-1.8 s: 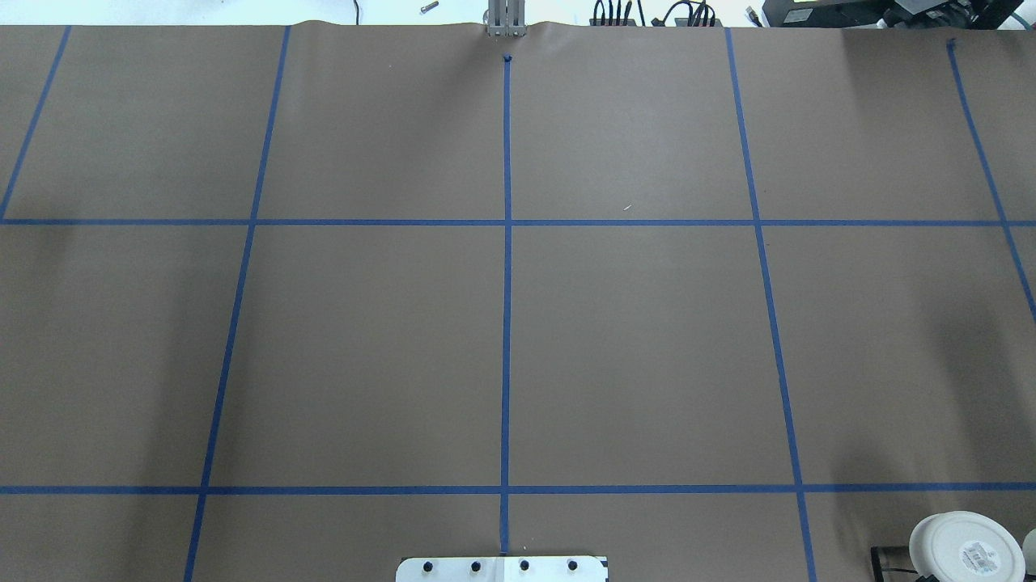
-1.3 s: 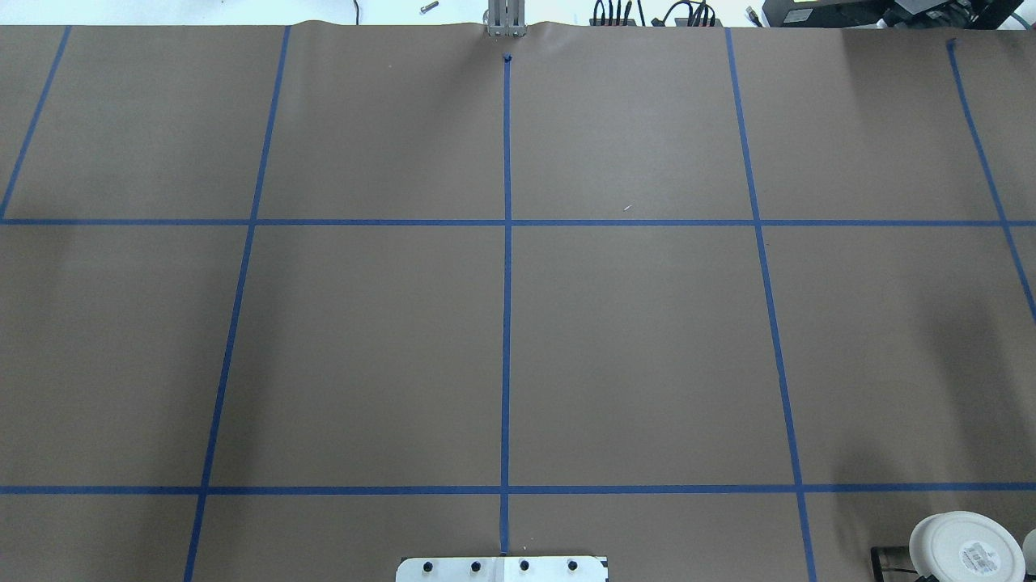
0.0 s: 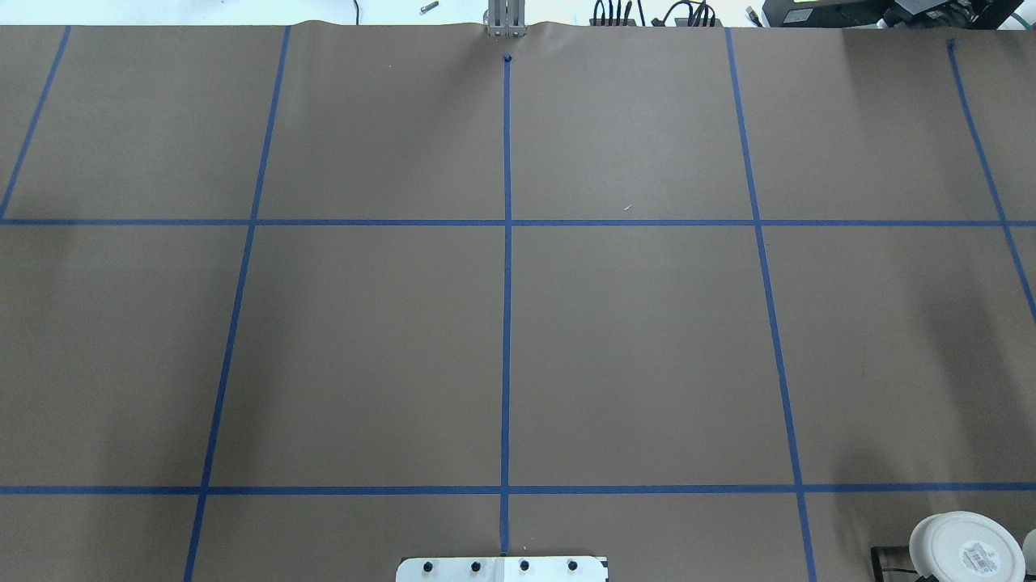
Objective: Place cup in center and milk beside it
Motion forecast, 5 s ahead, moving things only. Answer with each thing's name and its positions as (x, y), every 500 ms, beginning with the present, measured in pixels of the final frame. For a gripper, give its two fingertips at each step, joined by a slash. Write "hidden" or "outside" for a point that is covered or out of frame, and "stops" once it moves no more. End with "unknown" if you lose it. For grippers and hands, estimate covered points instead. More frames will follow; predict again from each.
white mug: hidden hidden hidden hidden hidden hidden hidden (952, 168) (786, 173) (622, 231) (529, 269)
robot's right gripper: outside outside outside outside outside outside outside (986, 146)/(988, 145) (764, 156)/(767, 156) (594, 223)/(597, 223) (505, 258)/(507, 259)

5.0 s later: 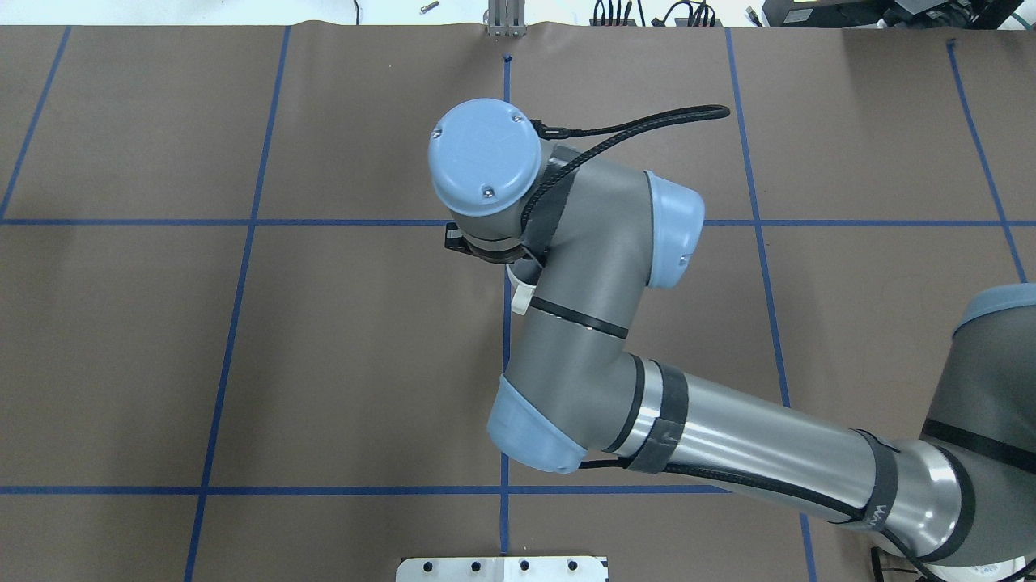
white mug: (533, 267) (504, 295) hidden (494, 314) stops
robot's right gripper: (508, 257)/(511, 257) (481, 291)/(483, 291) (473, 312)/(476, 312) (468, 309)/(472, 309) (439, 277)/(483, 279) (486, 152)/(562, 154) (780, 75)/(845, 60) outside outside outside outside

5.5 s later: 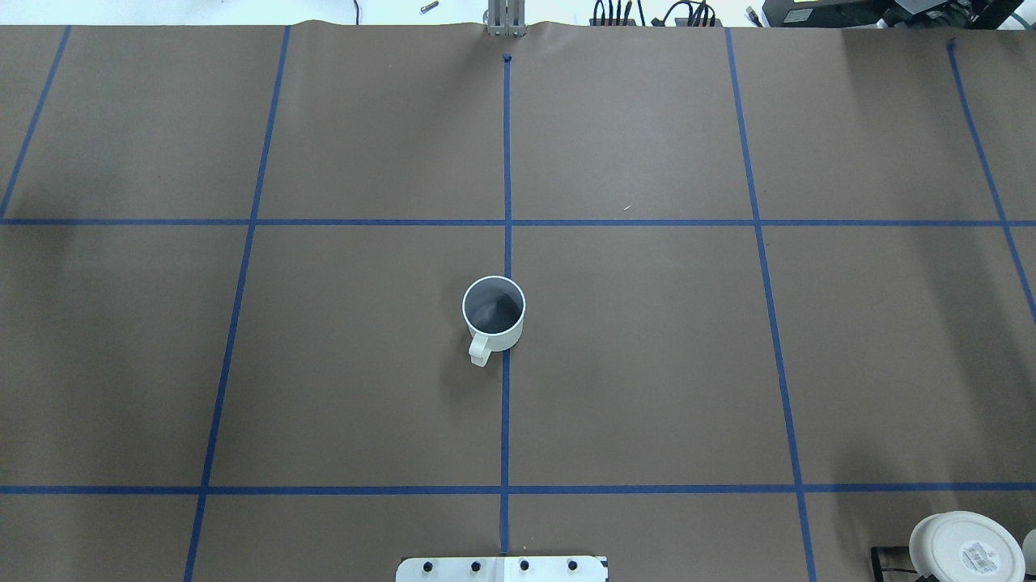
blue and white milk carton: hidden hidden hidden hidden hidden hidden (7, 228) (60, 202) (212, 229) (349, 260) (385, 282)
robot's left gripper: outside outside outside outside outside outside outside outside/(26, 151) (179, 161)/(211, 158) (340, 220)/(376, 217) (395, 256)/(431, 254)

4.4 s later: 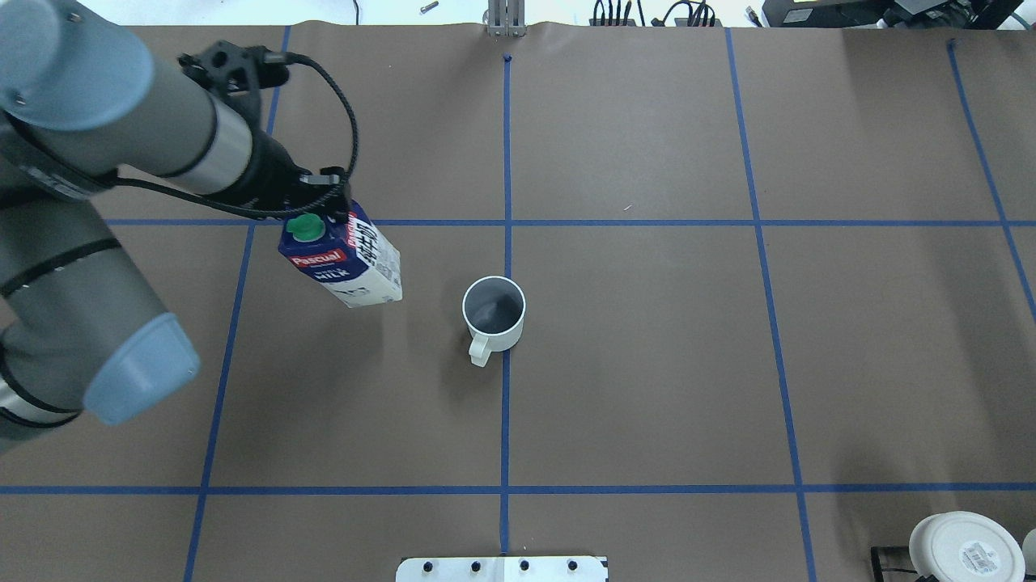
blue and white milk carton: (342, 255) (378, 277) (414, 300) (429, 307) stops
robot's left gripper: (311, 206)/(346, 204) (393, 254)/(429, 252) (401, 270)/(438, 269) (380, 261)/(452, 258) (309, 191)/(387, 191) (84, 106)/(162, 129) outside outside outside outside outside

